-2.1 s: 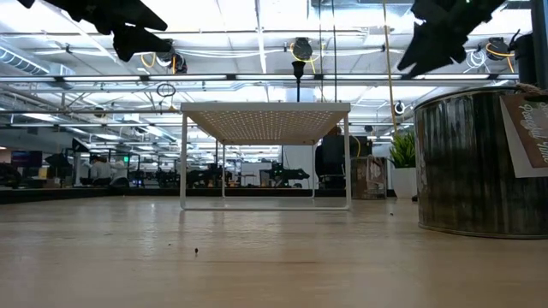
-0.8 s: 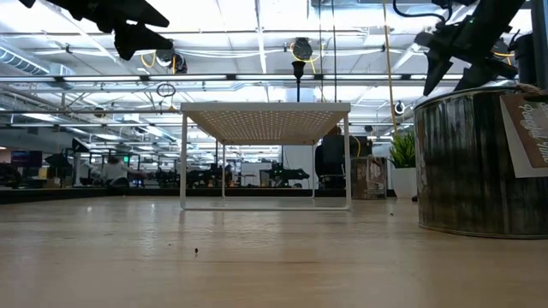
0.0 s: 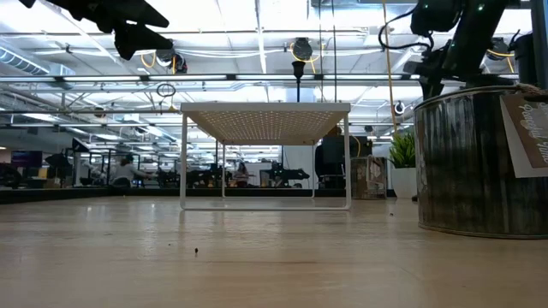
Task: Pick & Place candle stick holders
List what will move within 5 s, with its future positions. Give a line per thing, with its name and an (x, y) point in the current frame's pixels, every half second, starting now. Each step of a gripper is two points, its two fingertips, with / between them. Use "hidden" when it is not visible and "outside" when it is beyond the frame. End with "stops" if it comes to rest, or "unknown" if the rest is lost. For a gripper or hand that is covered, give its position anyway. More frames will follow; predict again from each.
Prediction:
black candlestick holder: (427, 160) (427, 160) (427, 160) (427, 148) (427, 136) (414, 110) (383, 63) (334, 38) (322, 26) (315, 19) (311, 16)
robot's left gripper: (174, 46)/(169, 25) (174, 46)/(169, 25) (174, 46)/(170, 24) (172, 48)/(172, 21) (182, 29)/(181, 0) (217, 34)/(218, 8) (249, 19)/outside (294, 9)/outside (324, 14)/outside (335, 12)/outside (339, 1)/outside
robot's right gripper: (425, 117)/(449, 121) (426, 129)/(447, 131) (440, 132)/(442, 132) (444, 130)/(445, 130) (444, 102)/(444, 102) (426, 68)/(426, 69) (403, 20)/(403, 20) (363, 6)/(363, 7) outside outside outside

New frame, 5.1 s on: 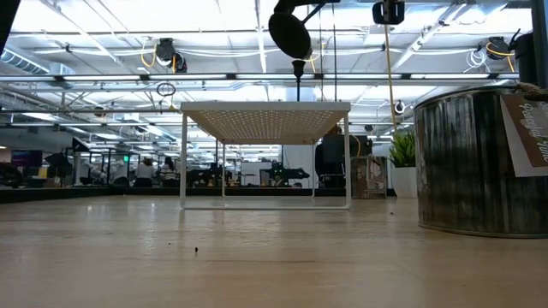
black candlestick holder: (310, 15) (296, 20) (282, 24) (278, 32) (288, 44) (297, 57) (303, 72) (304, 76) stops
robot's left gripper: outside outside (308, 17)/(308, 16) outside (313, 11)/(313, 10) (305, 36)/(305, 35) (311, 62)/(311, 61) (312, 70)/(312, 69) (311, 73)/(312, 72) stops
robot's right gripper: outside outside outside/(347, 1) outside outside outside/(410, 3) stops

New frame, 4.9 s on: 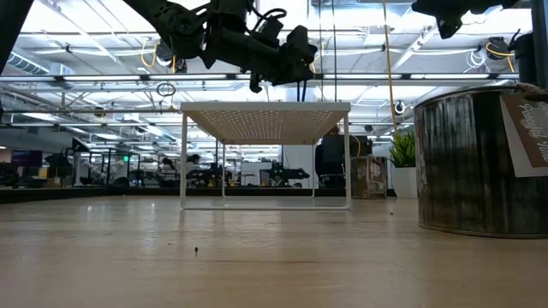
robot's left gripper: (311, 75)/(313, 74) (312, 72)/(314, 71) (311, 75)/(313, 73) (310, 73)/(311, 72) (310, 72)/(312, 70) (310, 75)/(312, 73) (310, 73)/(312, 71) (305, 66)/(307, 64) (306, 65)/(308, 63) (305, 71)/(307, 70) (304, 74)/(307, 73)

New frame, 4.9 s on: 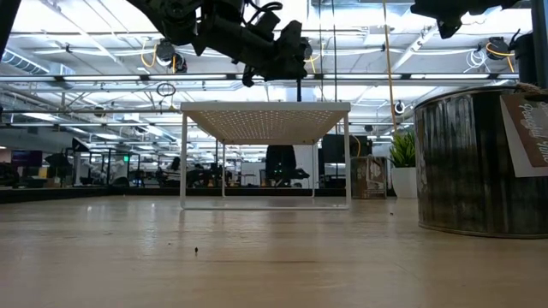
robot's left gripper: (304, 74)/(307, 73) (304, 77)/(306, 75) (301, 79)/(310, 73) (299, 79)/(312, 73) (275, 83)/(289, 80) (246, 72)/(257, 60) (208, 68)/(213, 48) (168, 46)/(163, 19) (166, 52)/(160, 27) stops
robot's right gripper: (414, 3)/(411, 9) (414, 3)/(411, 9) (414, 3)/(411, 9) (414, 3)/(411, 9) (414, 3)/(411, 9) outside outside outside outside outside outside

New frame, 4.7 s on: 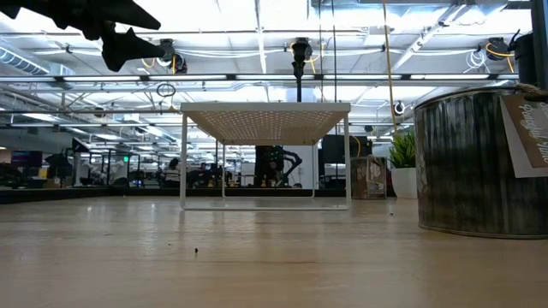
black candlestick holder: hidden hidden hidden hidden hidden hidden hidden hidden (481, 15) (437, 15) (362, 15)
robot's left gripper: (166, 53)/(161, 26) (166, 53)/(161, 26) (165, 53)/(161, 26) (165, 53)/(161, 26) (165, 53)/(160, 26) (166, 53)/(161, 24) outside outside outside outside outside

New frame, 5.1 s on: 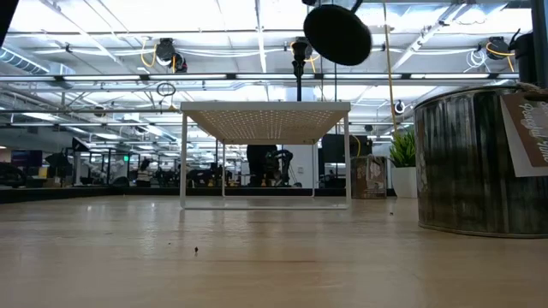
black candlestick holder: (348, 15) (336, 11) (323, 7) (308, 16) (299, 32) (301, 43) (304, 55) (299, 68) (301, 74) stops
robot's left gripper: outside outside outside outside (339, 12)/(340, 12) (346, 9)/(346, 9) (317, 35)/(318, 34) (311, 53)/(312, 52) stops

